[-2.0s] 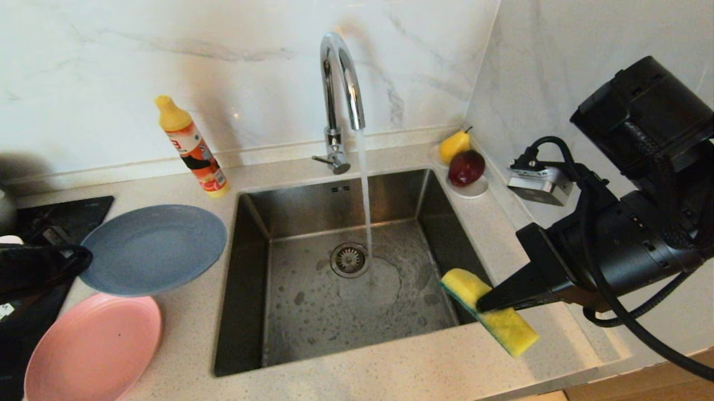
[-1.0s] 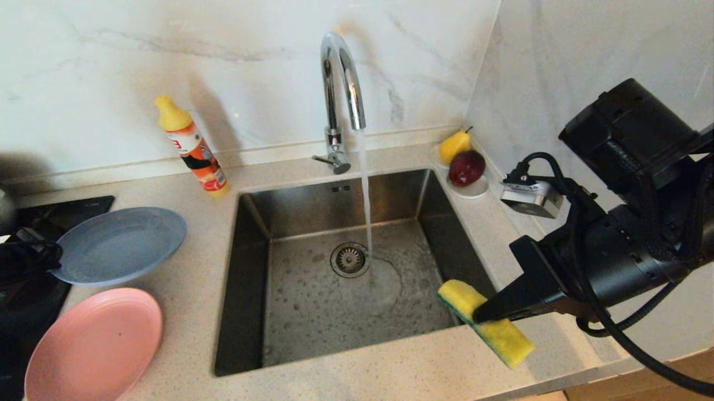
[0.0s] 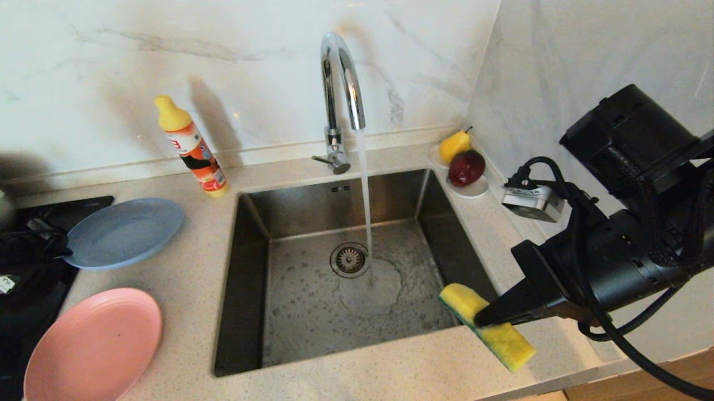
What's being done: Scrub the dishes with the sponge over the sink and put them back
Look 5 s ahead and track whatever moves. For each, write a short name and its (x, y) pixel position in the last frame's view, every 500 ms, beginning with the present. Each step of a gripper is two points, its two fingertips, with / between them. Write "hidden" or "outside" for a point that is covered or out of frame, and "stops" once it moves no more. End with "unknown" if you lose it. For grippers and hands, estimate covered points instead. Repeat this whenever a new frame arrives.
pink plate: (94, 349) (94, 349) (94, 349) (94, 349) (94, 349) (94, 349) (94, 349) (94, 349) (95, 348) (97, 347) (110, 335)
yellow and green sponge: (486, 326) (488, 327) (490, 327) (495, 328) (502, 332) (491, 330) (486, 332) (487, 338) (489, 343) (490, 347) (490, 348)
robot's left gripper: (65, 256)/(65, 255) (71, 255)/(71, 254) (59, 252)/(82, 229) (46, 250)/(48, 248) (8, 330)/(16, 327) outside/(45, 350) (5, 399)/(64, 359) (23, 390)/(77, 343) (28, 390)/(82, 341) (36, 386)/(82, 343) (60, 371)/(66, 365)
robot's right gripper: (482, 320)/(483, 321) (482, 322)/(483, 323) (485, 322)/(487, 322) (490, 320)/(491, 321) (500, 327)/(501, 327) (491, 327)/(492, 327) (482, 327)/(483, 327) (484, 334)/(485, 334) (484, 336)/(485, 337) stops

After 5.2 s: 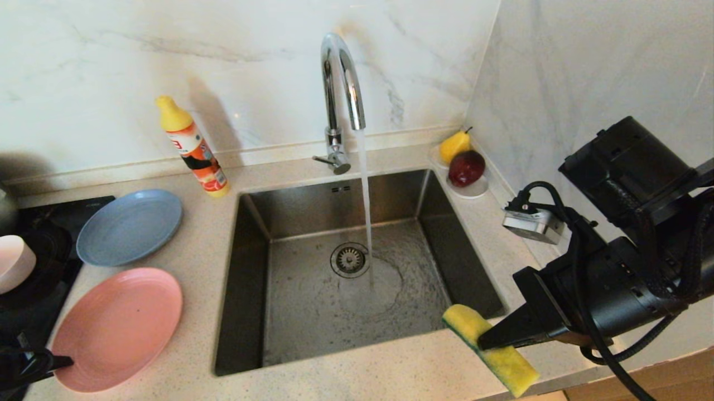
pink plate: (117, 330) (123, 326) (148, 314) (203, 288) (259, 266) (303, 250) (331, 238) (356, 243) (369, 255) (319, 232) (269, 207)
yellow and green sponge: (491, 349) (489, 349) (487, 347) (487, 344) (487, 340) (489, 337) (490, 337) (493, 337) (489, 336) (481, 342) (469, 355)
robot's left gripper: (63, 371)/(64, 369) (57, 366)/(58, 366) (69, 342)/(70, 341) (129, 293)/(130, 293) (203, 268)/(204, 268) (247, 255)/(248, 255) (282, 242)/(283, 242) (310, 245)/(311, 245) (323, 256)/(324, 255) (270, 235)/(271, 235) (211, 215)/(212, 215)
robot's right gripper: (485, 341)/(486, 342) (485, 342)/(486, 343) (483, 343)/(484, 343) (482, 339)/(483, 339) (481, 333)/(482, 333) (484, 332)/(485, 332) (485, 330)/(486, 330) (488, 331)/(489, 331) (484, 329)/(485, 330) (477, 334)/(478, 335) (464, 351)/(465, 351)

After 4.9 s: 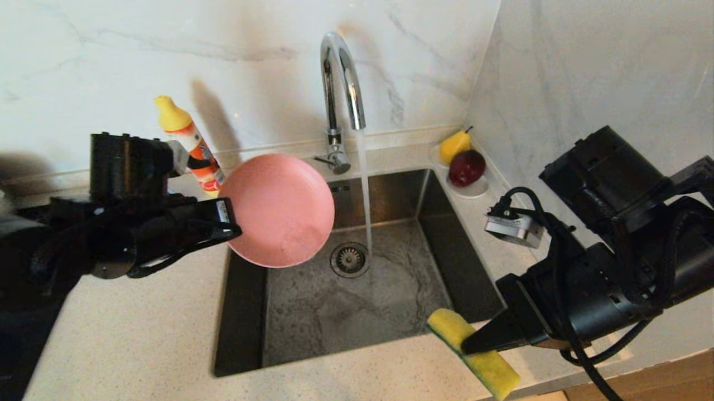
pink plate: (276, 211) (254, 200) (255, 204) (273, 263) (295, 310) (313, 297) (328, 298) (340, 300) (342, 306) (343, 311) (340, 312)
yellow and green sponge: (473, 353) (460, 360) (461, 362) (443, 360) (387, 387) (339, 400) (329, 400) (320, 399) (318, 399) (324, 384) (346, 335)
robot's left gripper: (221, 215)/(221, 215) (192, 208)/(192, 208) (192, 212)/(193, 212) (213, 267)/(214, 267) (232, 298)/(233, 298) (250, 289)/(251, 289) (268, 285)/(268, 285) (280, 287)/(280, 287) (282, 290)/(282, 290) (282, 298)/(283, 298) (274, 297)/(275, 297)
robot's right gripper: (469, 346)/(470, 346) (456, 353)/(456, 353) (457, 355)/(458, 355) (442, 347)/(443, 347) (380, 390)/(381, 389) outside (327, 399)/(329, 398) (318, 394)/(320, 394) outside (320, 370)/(322, 370) (346, 320)/(348, 320)

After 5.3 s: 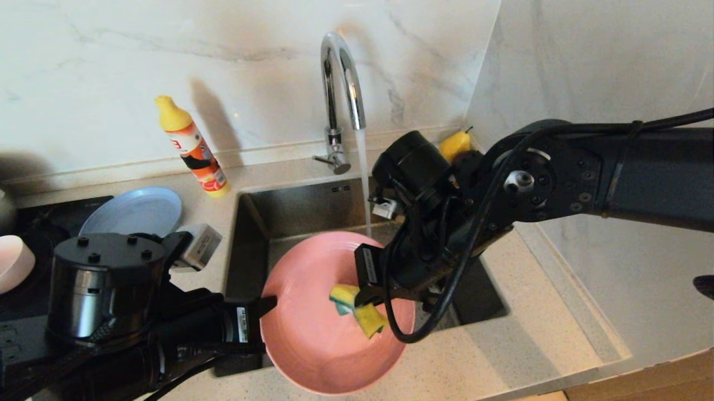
pink plate: (338, 313) (335, 322) (335, 330) (336, 326) (336, 316) (335, 314) (333, 322) (333, 324) (337, 314) (343, 300) (351, 277)
yellow and green sponge: (358, 309) (359, 294) (320, 324) (310, 368) (338, 375) (359, 348) (351, 322) (346, 318) (347, 358) (365, 373) (418, 336)
robot's left gripper: (270, 301)/(271, 301) (267, 310)/(267, 310) (267, 316)/(268, 316) (268, 311)/(269, 311) (268, 301)/(269, 301) (266, 299)/(267, 299) (263, 310)/(263, 311) (264, 314)/(265, 314) (267, 303)/(268, 303) (277, 293)/(277, 293) (294, 265)/(295, 265)
robot's right gripper: (361, 301)/(363, 301) (367, 281)/(368, 281) (323, 320)/(324, 320) (311, 364)/(313, 364) (347, 376)/(348, 376) (373, 334)/(375, 335) (367, 292)/(368, 292) (337, 314)/(339, 314) (321, 361)/(323, 361) (360, 353)/(362, 352) (436, 263)/(437, 263)

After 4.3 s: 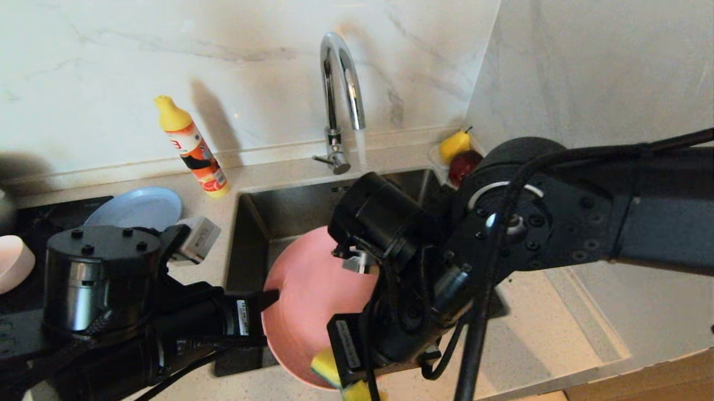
pink plate: (340, 307) (348, 284) (356, 261) (362, 239) (331, 232) (300, 225) (255, 203) (221, 191) (210, 206) (210, 242) (168, 268)
yellow and green sponge: (347, 385) (400, 349) (453, 312) (503, 278) (498, 286) (493, 294) (489, 296) (488, 298) stops
robot's left gripper: (272, 295)/(273, 295) (289, 277)/(290, 277) (300, 245)/(301, 245) (317, 241)/(318, 241) (320, 244)/(320, 244) (263, 232)/(263, 232) (189, 200)/(190, 200) (141, 187)/(142, 187) (126, 195)/(127, 195) (150, 243)/(151, 243) (96, 286)/(97, 286)
robot's right gripper: (348, 377)/(350, 377) (404, 281)/(405, 281) (477, 260)/(478, 260) (499, 273)/(500, 273) (495, 280)/(496, 281) (489, 287)/(490, 287) (485, 292)/(486, 293) (484, 292)/(485, 293) (485, 296)/(485, 296) (489, 294)/(490, 295) (487, 300)/(488, 301)

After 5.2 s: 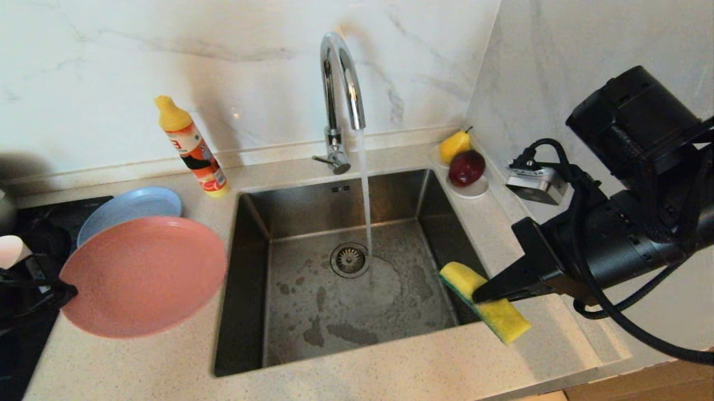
pink plate: (143, 276) (126, 299) (109, 323) (100, 334) stops
yellow and green sponge: (484, 302) (480, 306) (477, 310) (476, 312) (477, 313) (478, 311) (481, 312) (483, 313) (484, 312) (486, 312) (499, 310)
robot's left gripper: (69, 295)/(70, 294) (23, 346)/(24, 345) (32, 373)/(33, 373) (34, 375)/(35, 375) (20, 382)/(46, 352) outside/(9, 287) (51, 169)/(52, 169) (17, 142)/(18, 142) outside outside outside

